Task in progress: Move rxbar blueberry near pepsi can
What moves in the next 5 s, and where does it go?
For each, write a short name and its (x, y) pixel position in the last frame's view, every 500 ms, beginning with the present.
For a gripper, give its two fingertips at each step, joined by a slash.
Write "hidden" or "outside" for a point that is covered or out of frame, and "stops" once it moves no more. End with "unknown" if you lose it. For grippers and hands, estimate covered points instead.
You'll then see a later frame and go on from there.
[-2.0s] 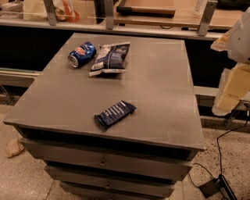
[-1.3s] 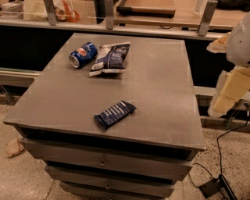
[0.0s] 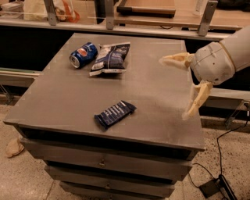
dark blue rxbar snack bar: (115, 114) (115, 114) (115, 114) (115, 114) (115, 114) (115, 114) (115, 114) (115, 114) (113, 113) (111, 112) (111, 110)
robot gripper: (159, 61)/(184, 118) (153, 63)/(176, 115) (139, 65)/(165, 111) (126, 70)/(154, 110) (119, 75)/(150, 113) (116, 80)/(148, 119) (112, 86)/(146, 125) (112, 91)/(136, 122) (113, 95)/(129, 116) (115, 97)/(125, 111) (115, 96)/(124, 110)

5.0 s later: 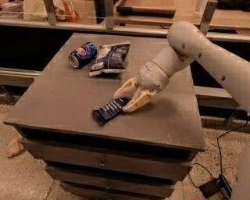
dark blue rxbar snack bar: (111, 110) (117, 93) (122, 80) (126, 81) (122, 76) (115, 72) (107, 72) (100, 74) (96, 74) (96, 72) (98, 69)
blue and white chip bag: (111, 59) (111, 59) (111, 59) (111, 59) (111, 59) (111, 59) (111, 59) (111, 59) (111, 57) (112, 55) (114, 52)
robot gripper: (115, 96)/(124, 110) (122, 78)/(130, 93) (128, 65)/(134, 83) (136, 67)/(136, 86) (132, 65)/(129, 82) (124, 63)/(121, 78) (115, 63)/(112, 78) (107, 65)/(105, 79) (102, 64)/(102, 79) (101, 62)/(102, 76) (104, 59)/(103, 73)

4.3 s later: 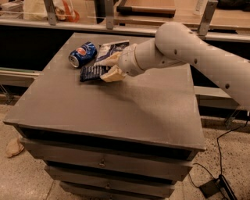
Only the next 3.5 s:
dark blue rxbar snack bar: (96, 73) (97, 70) (99, 67) (100, 64) (100, 64) (101, 66) (102, 68) (102, 68)
blue and white chip bag: (111, 56) (113, 53) (116, 51) (117, 49) (117, 49) (117, 48) (118, 47) (119, 47)
robot gripper: (100, 63)/(101, 77) (103, 60)/(103, 74) (105, 58)/(104, 71) (106, 55)/(105, 69) (106, 56)/(104, 70) (108, 56)/(105, 71) (120, 43)/(112, 82) (143, 33)/(127, 80)

